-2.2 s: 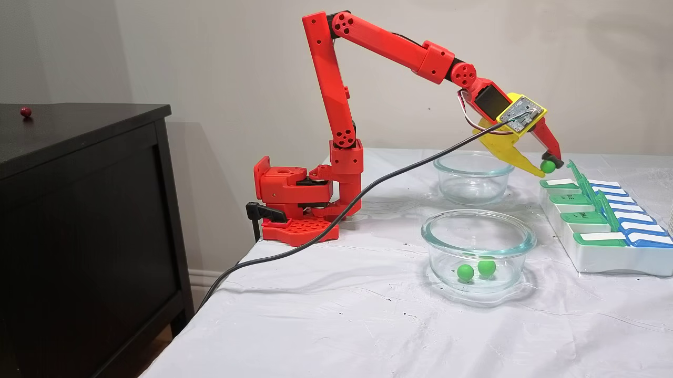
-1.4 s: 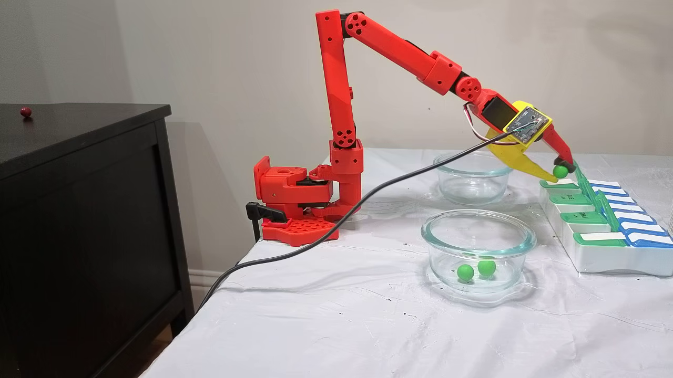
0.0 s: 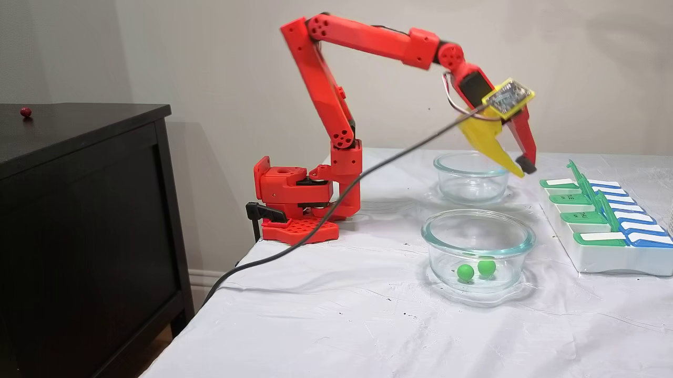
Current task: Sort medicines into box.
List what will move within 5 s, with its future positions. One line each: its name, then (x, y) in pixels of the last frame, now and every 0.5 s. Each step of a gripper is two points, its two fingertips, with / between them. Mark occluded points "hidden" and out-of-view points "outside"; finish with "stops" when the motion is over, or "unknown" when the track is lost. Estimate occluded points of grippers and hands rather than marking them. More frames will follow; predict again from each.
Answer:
red and yellow gripper: (523, 176)/(530, 171) (477, 182)/(485, 177) (470, 204)/(479, 201) (463, 225)/(472, 224) (466, 237)/(484, 235) (470, 249)/(498, 245) (471, 256)/(505, 252) (472, 268)/(507, 265) (475, 272)/(507, 270) (478, 273)/(506, 271) (480, 275)/(504, 272)

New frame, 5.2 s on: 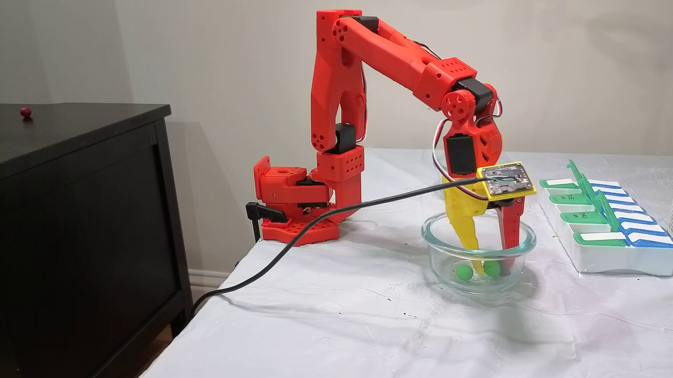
green ball: (492, 269) (522, 221) (552, 173) (561, 184) (565, 192) hidden hidden hidden hidden hidden hidden
red and yellow gripper: (482, 275)/(504, 273) (515, 230)/(534, 223) (548, 184)/(564, 173) (555, 194)/(571, 184) (559, 203)/(574, 192) (553, 208)/(575, 193) (520, 216)/(544, 204) (478, 224)/(493, 220) (458, 238)/(480, 236) (455, 253)/(487, 251) (452, 262)/(484, 259)

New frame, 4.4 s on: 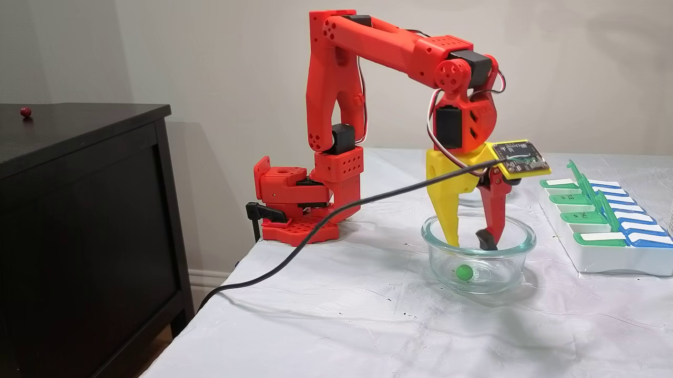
green ball: (464, 272) (464, 272) (464, 272) (465, 272) (467, 272) (468, 272) (466, 272) (465, 272) (468, 272) (467, 266) (489, 230)
red and yellow gripper: (455, 251)/(488, 249) (452, 260)/(485, 258) (451, 269)/(484, 265) (456, 273)/(490, 269) (459, 273)/(489, 270) (460, 273)/(485, 270) (458, 273)/(480, 270) (457, 273)/(477, 270) (458, 275)/(477, 272) (455, 271)/(473, 266) (478, 237)/(496, 229)

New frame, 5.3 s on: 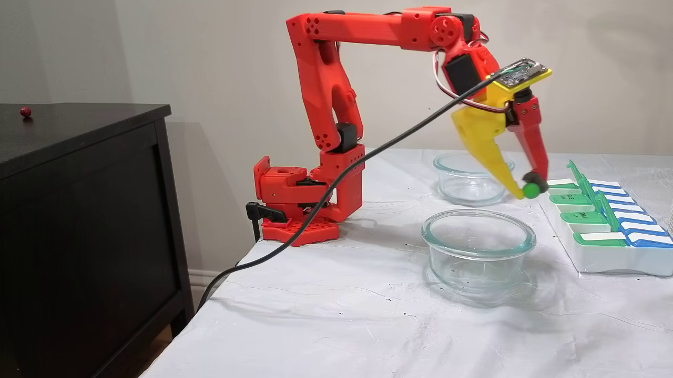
green ball: (531, 190) (574, 204) (586, 214) hidden hidden hidden hidden hidden hidden hidden hidden
green pillbox lid marked M: (575, 173) hidden hidden (575, 173) (575, 173) (575, 173) (575, 173) (570, 179) (564, 186) stops
red and yellow gripper: (522, 198)/(540, 189) (566, 212)/(582, 201) (577, 223)/(593, 212) (578, 231)/(608, 212) (569, 146)/(580, 137) (575, 127)/(581, 122) (589, 141)/(595, 138) (567, 167)/(574, 163) (553, 184)/(561, 181) (552, 188)/(558, 186) (559, 183)/(567, 181)

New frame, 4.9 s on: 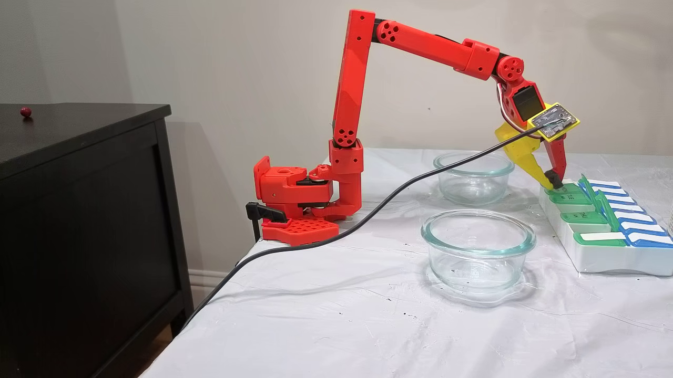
green pillbox lid marked W: (588, 190) (588, 190) (583, 196) (577, 201) (574, 205) stops
green pillbox lid marked F: (607, 210) (607, 210) (607, 210) (607, 210) (607, 210) (607, 210) (605, 211) (595, 219) (589, 224) stops
red and yellow gripper: (551, 189)/(558, 187) (592, 161)/(599, 156) (581, 176)/(588, 173) (569, 192)/(577, 190) (564, 203)/(571, 200) (568, 205)/(575, 201) (596, 201)/(603, 197) (590, 212)/(597, 208) (579, 223)/(586, 219) (576, 224)/(583, 220) (558, 207)/(566, 204)

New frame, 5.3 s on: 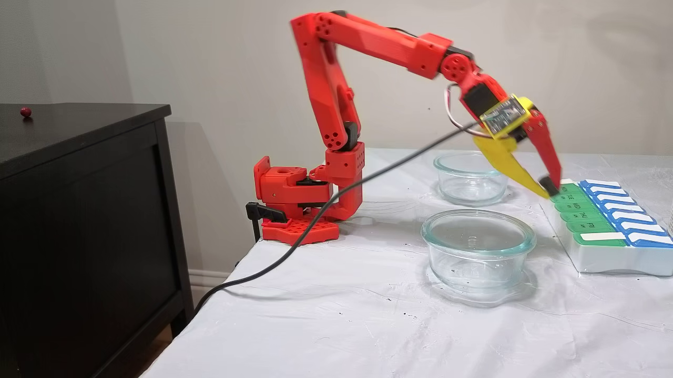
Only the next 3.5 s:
red and yellow gripper: (548, 197)/(555, 194) (474, 149)/(481, 145) (432, 165)/(438, 162) (409, 218)/(416, 216) (409, 225)/(416, 223) stops

